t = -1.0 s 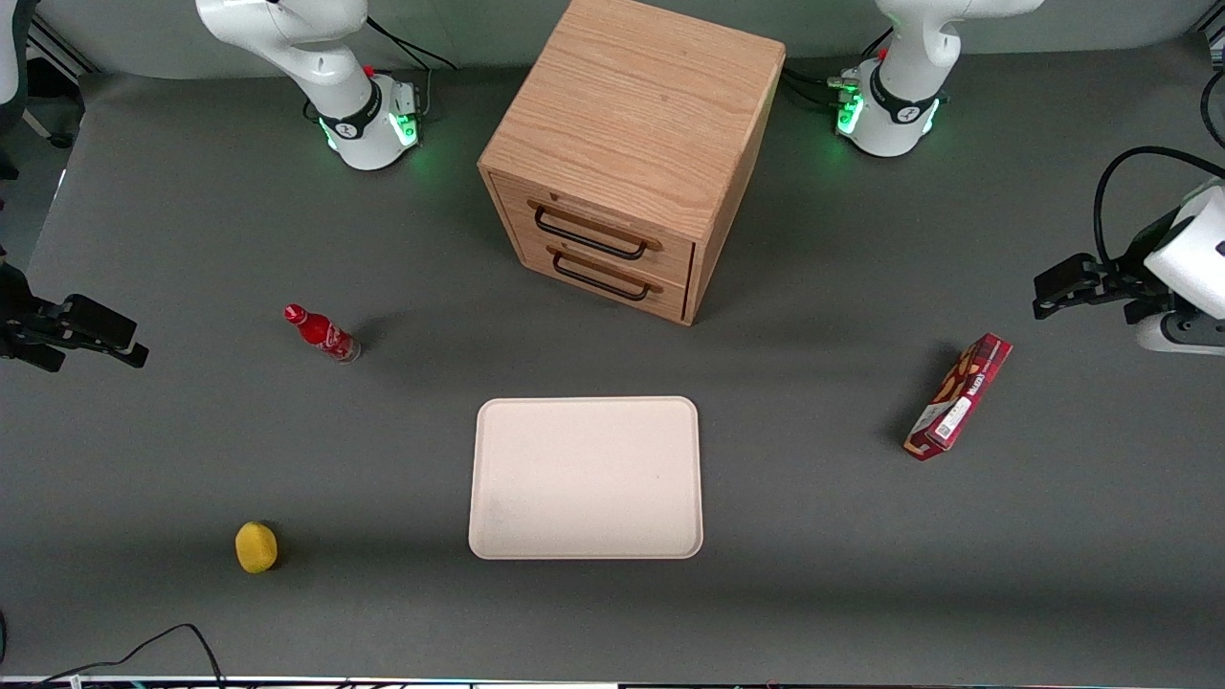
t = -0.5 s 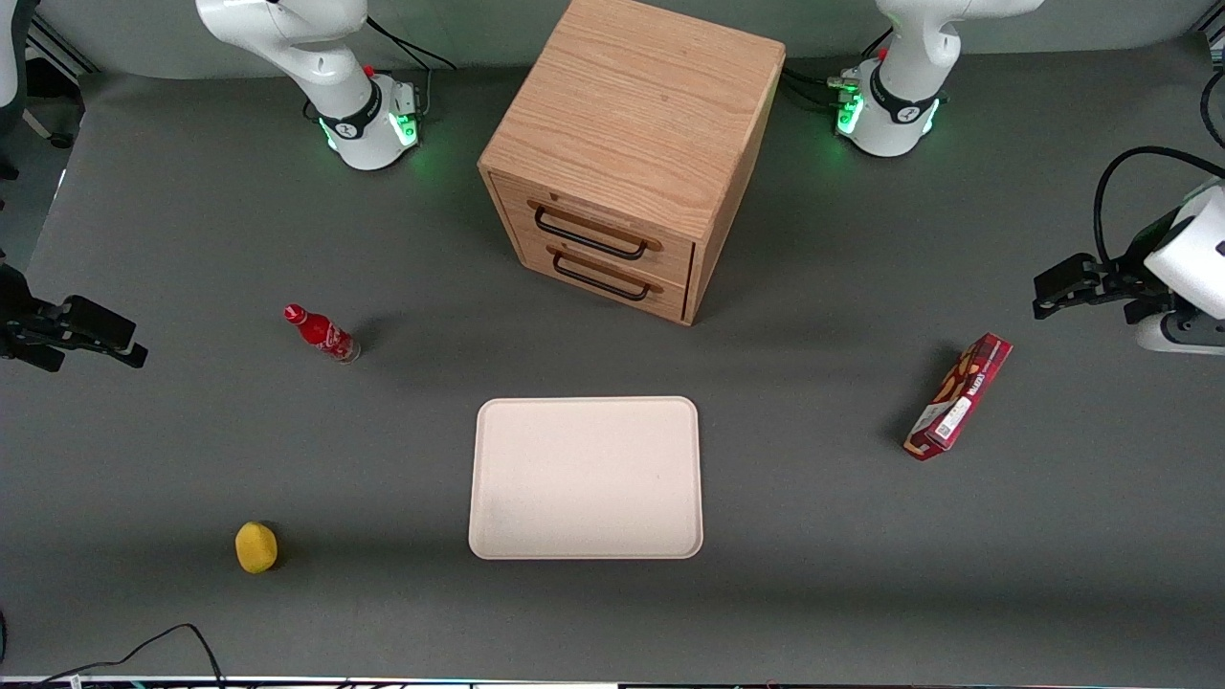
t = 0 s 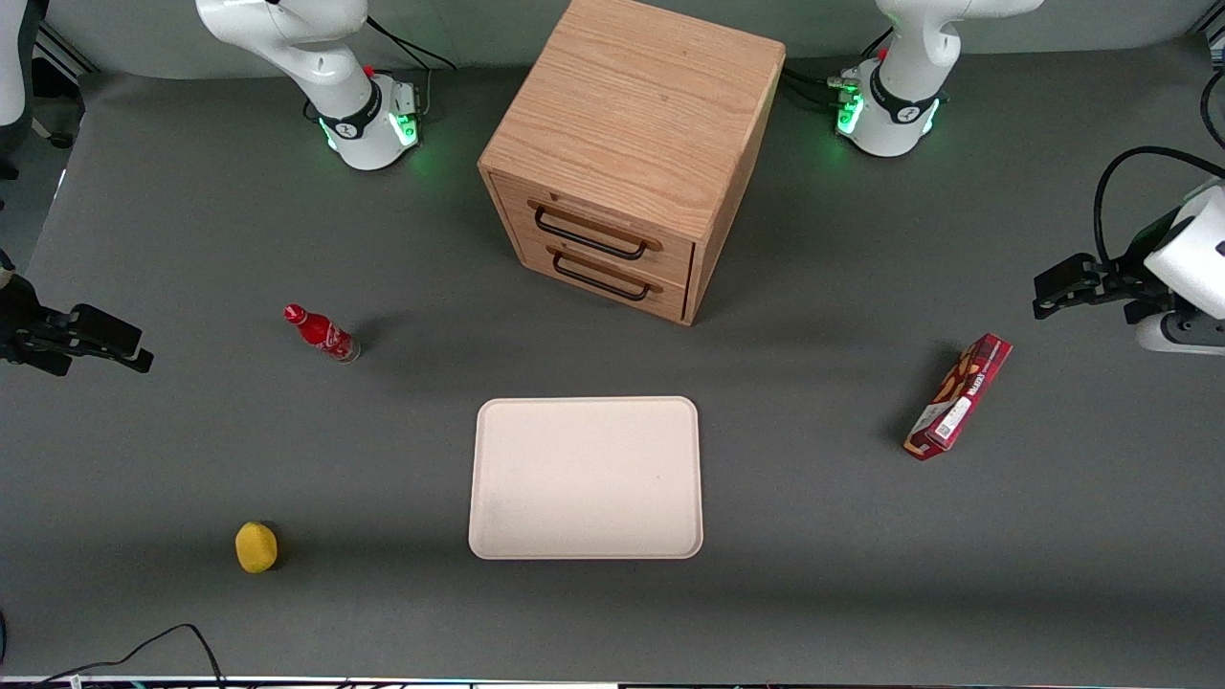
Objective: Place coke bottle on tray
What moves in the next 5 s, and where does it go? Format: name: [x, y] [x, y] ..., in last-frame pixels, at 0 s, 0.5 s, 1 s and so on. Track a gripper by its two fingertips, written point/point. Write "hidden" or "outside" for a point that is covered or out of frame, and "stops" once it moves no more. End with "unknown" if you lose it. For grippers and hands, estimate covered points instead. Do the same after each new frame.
red coke bottle: [324, 335] [324, 335] [324, 335] [324, 335] [324, 335] [324, 335] [324, 335] [324, 335] [328, 335] [352, 355] [399, 396]
gripper: [73, 369]/[148, 366] [78, 367]/[152, 364] [75, 366]/[148, 364] [136, 367]/[203, 364] [215, 372]/[274, 368] [253, 347]/[307, 343] [265, 336]/[314, 333] [280, 326]/[322, 324] [293, 319]/[317, 318] [297, 323]/[314, 322] [350, 354]/[370, 353]

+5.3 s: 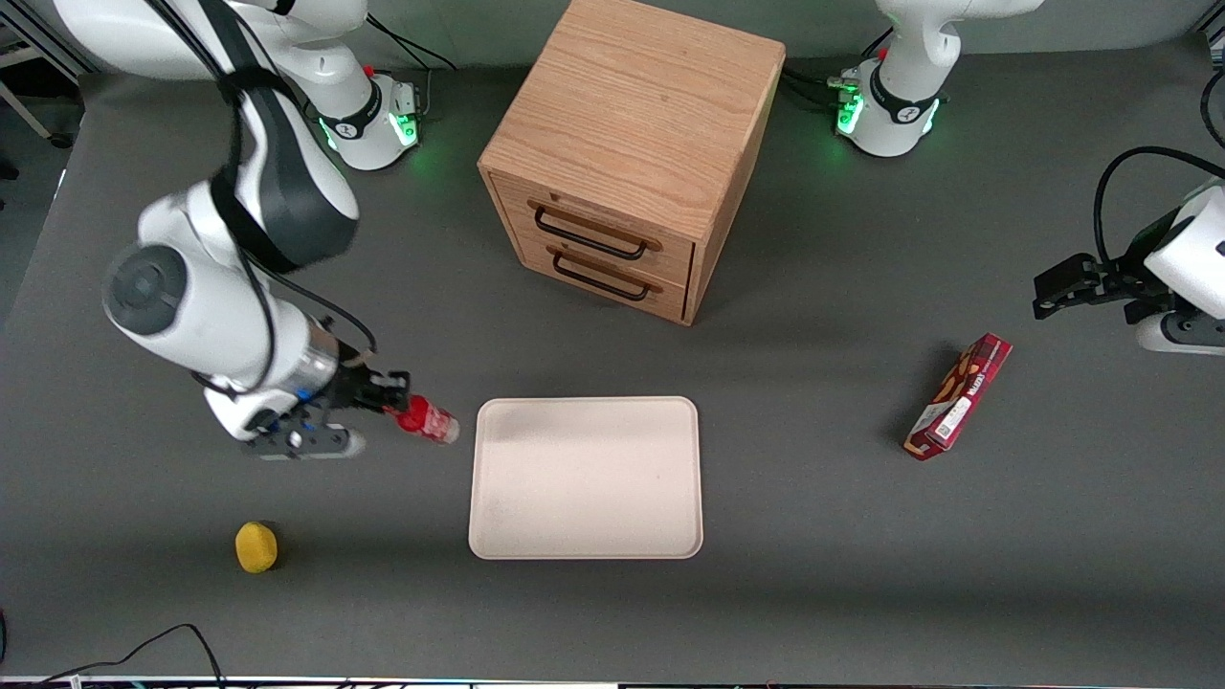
red coke bottle: [425, 419] [450, 451] [476, 483] [490, 504] stops
gripper: [388, 408]/[408, 407] [457, 466]/[478, 466] [465, 486]/[485, 487] [461, 492]/[492, 492] [431, 484]/[494, 485] [315, 423]/[387, 427] [208, 372]/[279, 374] [153, 336]/[220, 341] [123, 337]/[192, 344] [110, 320]/[183, 324] [105, 324]/[180, 325]

